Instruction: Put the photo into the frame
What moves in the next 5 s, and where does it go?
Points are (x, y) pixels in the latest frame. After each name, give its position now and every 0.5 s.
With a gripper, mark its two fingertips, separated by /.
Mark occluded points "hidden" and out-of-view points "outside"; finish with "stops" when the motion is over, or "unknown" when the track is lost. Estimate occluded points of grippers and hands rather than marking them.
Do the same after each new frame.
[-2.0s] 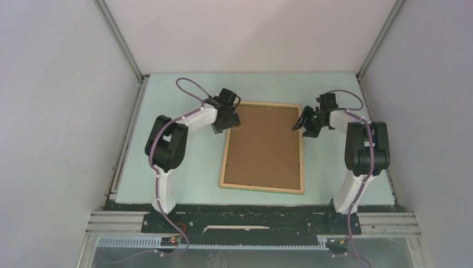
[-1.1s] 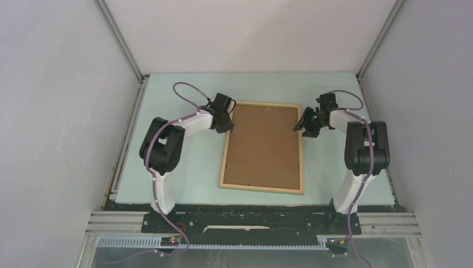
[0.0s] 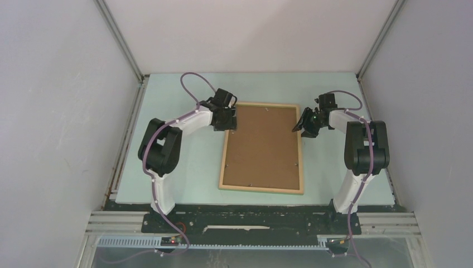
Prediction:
wooden picture frame: (263, 147) (263, 147) (263, 147) (263, 147) (259, 146) (253, 146) stops
robot's left gripper: (224, 130)/(235, 129) (226, 129)/(234, 128) (223, 133)/(232, 132) (223, 133)/(233, 132) (225, 132)/(231, 132) (212, 134)/(218, 133) (213, 131)/(224, 129) (214, 134)/(225, 131) (215, 135)/(222, 133) (215, 135)/(221, 134) (217, 135)/(218, 134)

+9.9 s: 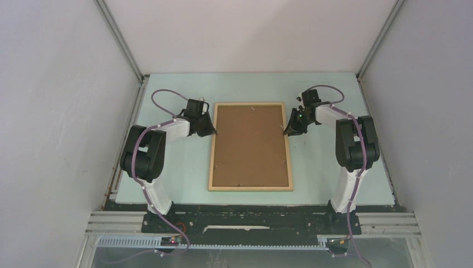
robot's left gripper: (214, 132)/(215, 132) (209, 131)/(218, 126) (208, 138)/(216, 134) (211, 142)/(215, 140) (212, 142)/(216, 140) (212, 142)/(216, 140) (213, 141)/(216, 140) (213, 141)/(215, 140) (214, 142)/(216, 140) (214, 142)/(215, 141) (210, 147)/(214, 144)
robot's right gripper: (286, 134)/(288, 134) (286, 131)/(291, 132) (263, 114)/(274, 115) (223, 122)/(227, 122) (222, 132)/(224, 131) (219, 133)/(220, 132) (220, 133)/(221, 133) (219, 134)/(220, 134) (218, 135)/(219, 135) (217, 137)/(217, 137) (217, 143)/(220, 144)

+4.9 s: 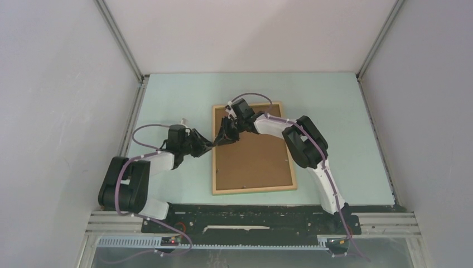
robot's left gripper: (211, 148)/(214, 145) (210, 148)/(213, 145) (213, 145)/(213, 145) (213, 145)/(213, 145) (214, 145)/(214, 145) (214, 145)/(215, 144) (216, 144)/(216, 144) (215, 144)/(215, 144) (221, 151)/(221, 151) (214, 151)/(219, 147) (211, 148)/(218, 144)
robot's right gripper: (216, 142)/(219, 143) (220, 134)/(220, 134) (218, 136)/(218, 136) (218, 136)/(218, 136) (218, 137)/(218, 137) (219, 136)/(219, 136) (219, 137)/(219, 137) (217, 136)/(217, 136) (220, 131)/(228, 131) (275, 152)/(293, 153) (297, 173)/(311, 184)

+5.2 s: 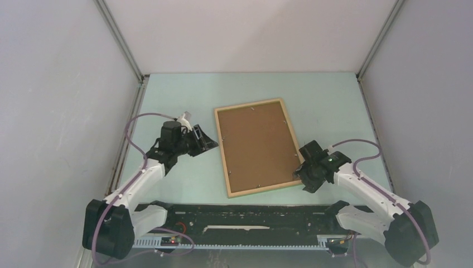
wooden picture frame: (259, 146) (255, 145) (250, 142) (252, 140) (256, 143) (259, 149) (258, 152) stops
robot's left gripper: (210, 148)/(217, 144) (209, 149)/(216, 146) (206, 134)/(215, 128) (195, 112)/(208, 107) (205, 125)/(216, 120) (208, 151)/(220, 146) (211, 129)/(223, 128) (211, 136)/(221, 136) (211, 134)/(219, 135) (206, 133)/(219, 134) (206, 134)/(219, 134)
robot's right gripper: (295, 179)/(304, 188) (294, 179)/(296, 182) (296, 156)/(299, 158) (304, 143)/(310, 146) (299, 140)/(309, 145) (304, 135)/(314, 141) (304, 135)/(312, 140) stops

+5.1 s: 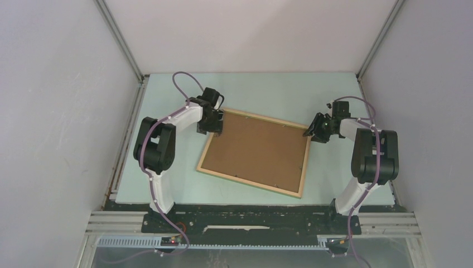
robot's left gripper: (206, 134)/(219, 134) (207, 135)/(219, 135) (208, 136)/(218, 136) (210, 134)/(215, 133) (210, 134)/(213, 133) (207, 136)/(210, 134) (202, 137)/(210, 132) (194, 120)/(210, 116) (170, 119)/(186, 112) (166, 117)/(181, 110) (164, 118)/(180, 111)
robot's right gripper: (303, 135)/(310, 139) (303, 135)/(310, 139) (303, 135)/(310, 139) (303, 135)/(310, 139) (303, 135)/(310, 139) (302, 135)/(309, 139) (299, 135)/(308, 139) (306, 134)/(320, 140) (260, 155)/(271, 151) (247, 181)/(254, 174) (247, 186)/(252, 179)

